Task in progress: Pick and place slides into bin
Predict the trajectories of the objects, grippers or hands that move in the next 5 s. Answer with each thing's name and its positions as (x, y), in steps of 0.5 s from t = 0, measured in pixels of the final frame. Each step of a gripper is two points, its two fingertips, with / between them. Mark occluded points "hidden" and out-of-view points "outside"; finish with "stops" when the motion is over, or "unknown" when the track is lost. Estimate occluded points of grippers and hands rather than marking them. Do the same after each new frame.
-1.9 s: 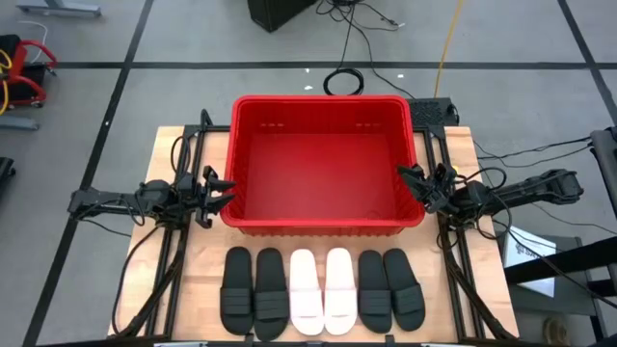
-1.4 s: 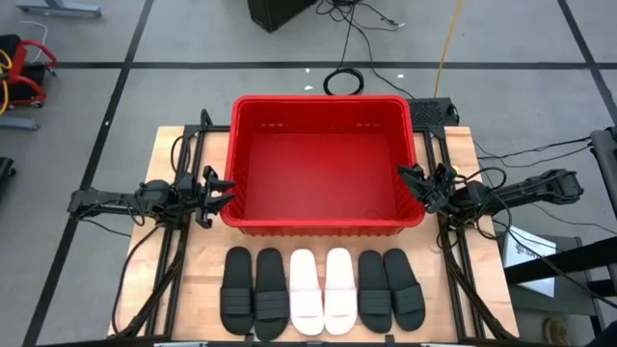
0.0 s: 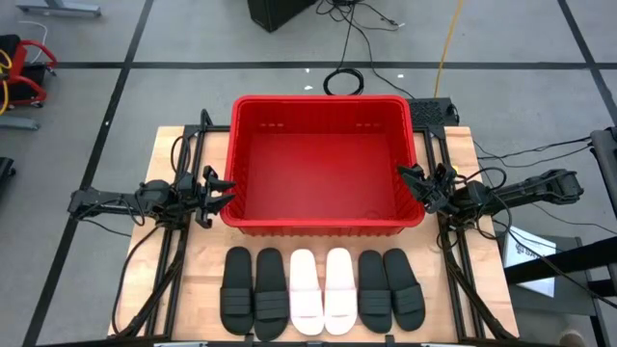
robot's left gripper: (236, 185)/(234, 196) (236, 185)/(234, 196) (236, 185)/(234, 196) (236, 185)/(234, 196) (236, 185)/(234, 196) (236, 185)/(234, 196) (236, 185)/(234, 196) (236, 185)/(234, 195) (235, 184)/(233, 194) (214, 161)/(213, 173) (206, 160)/(204, 172)
robot's right gripper: (399, 178)/(394, 170) (399, 178)/(394, 170) (399, 178)/(394, 170) (399, 178)/(394, 170) (399, 178)/(394, 170) (399, 178)/(394, 170) (399, 178)/(394, 170) (399, 178)/(394, 171) (394, 179)/(392, 170) (405, 172)/(403, 161) (400, 185)/(397, 169)

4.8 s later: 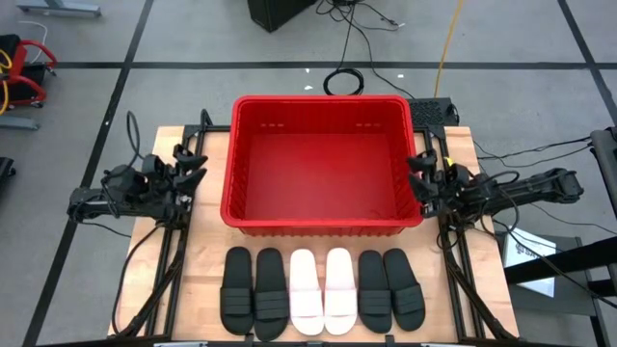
robot's left gripper: (207, 158)/(205, 169) (208, 167)/(203, 180) (215, 175)/(209, 189) stops
robot's right gripper: (407, 173)/(405, 158) (400, 202)/(395, 183) (403, 221)/(397, 201) (399, 231)/(393, 209) (384, 242)/(382, 221) (394, 262)/(392, 244) (402, 284)/(400, 268) (406, 298)/(405, 284) (408, 308)/(406, 297) (407, 308)/(405, 302) (414, 309)/(414, 309)

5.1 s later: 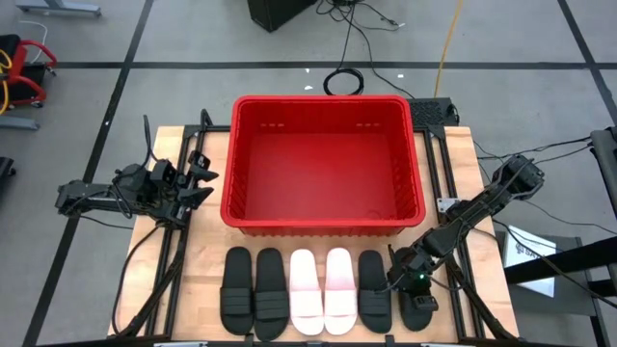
black slide sandal: (413, 290) (405, 301) (394, 305) (373, 294) (353, 274) (351, 229) (378, 166) (414, 120) (417, 93) (397, 105) (376, 117)
black slide sandal: (374, 292) (373, 296) (374, 304) stops
robot's right gripper: (415, 309)/(415, 309) (413, 320)/(412, 319) (401, 319)/(401, 319) (382, 308)/(382, 308) (366, 299)/(366, 299) (349, 256)/(349, 256) (362, 181)/(362, 180) (387, 123)/(387, 123) (389, 94)/(390, 94) (364, 98)/(364, 97) (355, 130)/(355, 130)

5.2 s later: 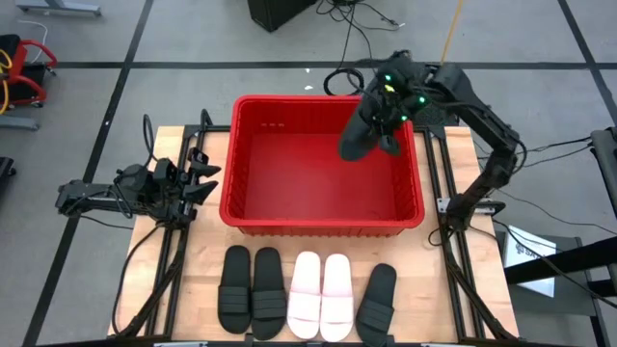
black slide sandal: (368, 122) (372, 142) (376, 162) (378, 181) (384, 193) (386, 199) stops
robot's left gripper: (220, 169)/(217, 182) (221, 169)/(217, 183) (222, 170)/(219, 184) (220, 164)/(220, 177) (215, 160)/(215, 175) stops
robot's right gripper: (360, 140)/(360, 140) (360, 146)/(360, 146) (374, 177)/(374, 177) (377, 194)/(377, 194) (384, 208)/(384, 207) (383, 214)/(383, 214) (384, 214)/(383, 212) (384, 215)/(383, 211) (380, 207)/(379, 199) (375, 180)/(375, 168) (362, 127)/(369, 115)

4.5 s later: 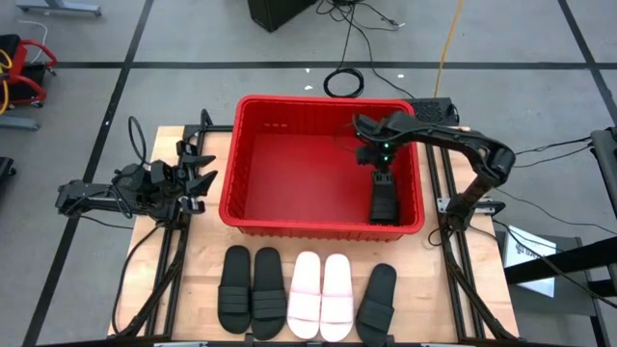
robot's left gripper: (215, 157)/(216, 172) (215, 157)/(216, 172) (215, 157)/(216, 172) (215, 157)/(216, 172) (215, 157)/(216, 172) (217, 166)/(215, 181) (224, 180)/(219, 194) (232, 190)/(226, 204) (229, 195)/(222, 209) stops
robot's right gripper: (375, 180)/(375, 168) (362, 127)/(369, 115) (359, 111)/(366, 96) (365, 124)/(370, 111) (363, 157)/(362, 141) (362, 195)/(359, 177) (360, 219)/(359, 201) (359, 232)/(360, 214) (358, 250)/(360, 233) (378, 286)/(379, 274) (378, 312)/(379, 303)

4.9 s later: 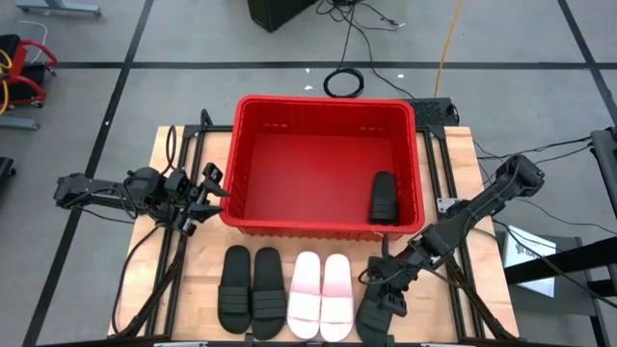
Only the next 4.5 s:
black slide sandal: (376, 306) (376, 306) (376, 306) (376, 306) (378, 307) (372, 311) (356, 304) (350, 275) (353, 235) (355, 194)
robot's right gripper: (378, 310)/(378, 301) (383, 313)/(384, 306) (378, 314)/(379, 306) (375, 319)/(375, 314) (380, 322)/(380, 322) (380, 324)/(380, 324) (373, 312)/(372, 312) (360, 300)/(360, 300) (343, 277)/(343, 277) (349, 220)/(349, 220)

